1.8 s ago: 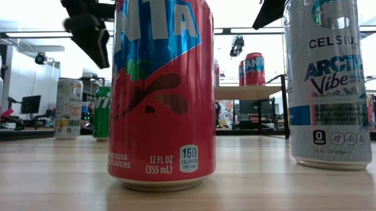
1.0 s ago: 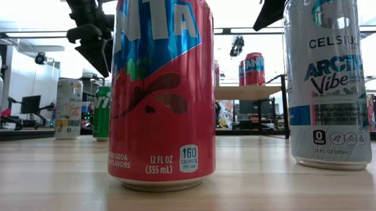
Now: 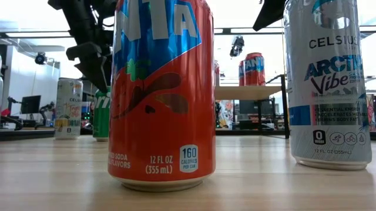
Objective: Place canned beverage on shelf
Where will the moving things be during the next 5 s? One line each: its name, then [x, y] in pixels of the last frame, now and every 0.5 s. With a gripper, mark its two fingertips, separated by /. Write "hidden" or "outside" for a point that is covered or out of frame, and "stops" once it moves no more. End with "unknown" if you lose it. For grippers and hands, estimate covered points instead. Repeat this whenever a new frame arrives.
green Sprite can: [108, 114] [108, 114] [108, 114] [107, 114] [113, 102] hidden hidden hidden hidden hidden hidden
robot's left gripper: [119, 89]/[112, 92] [120, 94]/[113, 97] [121, 102]/[114, 108] [121, 101]/[115, 105] [129, 89]/[121, 88] [150, 56]/[141, 51] [168, 27]/[161, 24] [173, 36]/[164, 34] [171, 45]/[164, 44] [168, 51]/[163, 51] [170, 59]/[165, 58]
robot's right gripper: [255, 30]/[255, 31] [255, 30]/[255, 31] [255, 31]/[255, 31] [255, 31]/[255, 31] [257, 35]/[257, 36] stops

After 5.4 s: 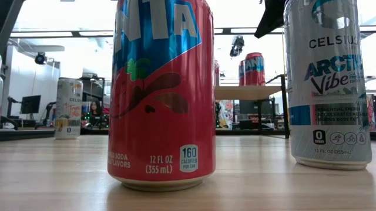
robot's left gripper: [171, 59]/[166, 59] [171, 59]/[166, 59] [172, 59]/[167, 59] [172, 59]/[168, 59] [172, 59]/[168, 59] [173, 58]/[168, 58] [172, 58]/[167, 59] [172, 58]/[167, 59] [172, 58]/[167, 59] [172, 58]/[167, 59] [172, 52]/[166, 54]

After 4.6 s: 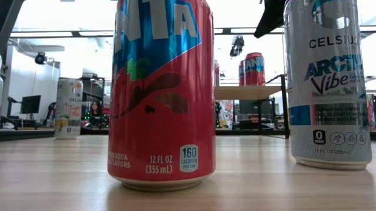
robot's left gripper: [172, 58]/[166, 59] [172, 47]/[167, 49] [168, 23]/[166, 15] [164, 18]/[165, 10] [149, 30]/[155, 22] [144, 40]/[151, 32] [139, 46]/[148, 36] [145, 44]/[148, 40] [162, 41]/[162, 41] [173, 52]/[173, 52] [175, 59]/[175, 59]
robot's right gripper: [256, 37]/[256, 37] [256, 37]/[256, 37] [255, 37]/[255, 37] [245, 39]/[245, 39] [221, 35]/[221, 35] [203, 36]/[203, 36] [189, 37]/[189, 37] [184, 29]/[184, 29] [185, 35]/[185, 35] [186, 37]/[186, 37] [186, 39]/[186, 39]

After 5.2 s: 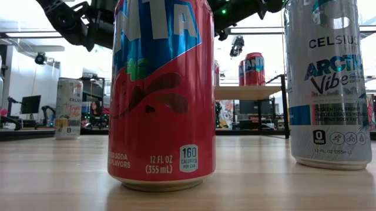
robot's left gripper: [176, 58]/[176, 58] [172, 59]/[172, 59] [168, 58]/[168, 58] [173, 54]/[173, 54] [174, 60]/[174, 60] [181, 65]/[181, 65] [176, 66]/[176, 66] [175, 67]/[175, 67] [174, 67]/[174, 67] [179, 55]/[179, 55] [165, 53]/[165, 53]
robot's right gripper: [186, 39]/[186, 39] [186, 40]/[186, 40] [187, 42]/[187, 42] [188, 45]/[188, 45] [188, 45]/[188, 46] [189, 46]/[189, 47] [189, 47]/[189, 47] [189, 48]/[189, 48] [189, 48]/[189, 48] [190, 50]/[190, 50] [194, 43]/[194, 43]

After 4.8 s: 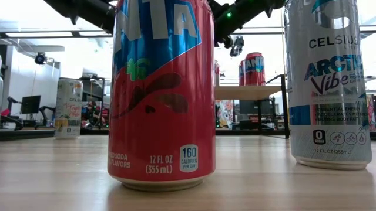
robot's left gripper: [168, 50]/[168, 50] [166, 63]/[166, 63] [166, 69]/[166, 69] [166, 67]/[166, 67] [169, 71]/[169, 71] [172, 71]/[172, 71] [166, 68]/[166, 68] stops
robot's right gripper: [192, 50]/[192, 50] [206, 33]/[206, 34] [222, 32]/[223, 32] stops

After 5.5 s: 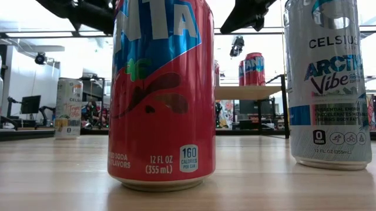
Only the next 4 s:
robot's left gripper: [163, 40]/[163, 40] [162, 8]/[162, 8] outside outside outside outside outside outside outside
robot's right gripper: [223, 33]/[223, 33] [217, 13]/[217, 13] outside [244, 9]/[244, 9] [281, 0]/[280, 1] outside outside outside outside

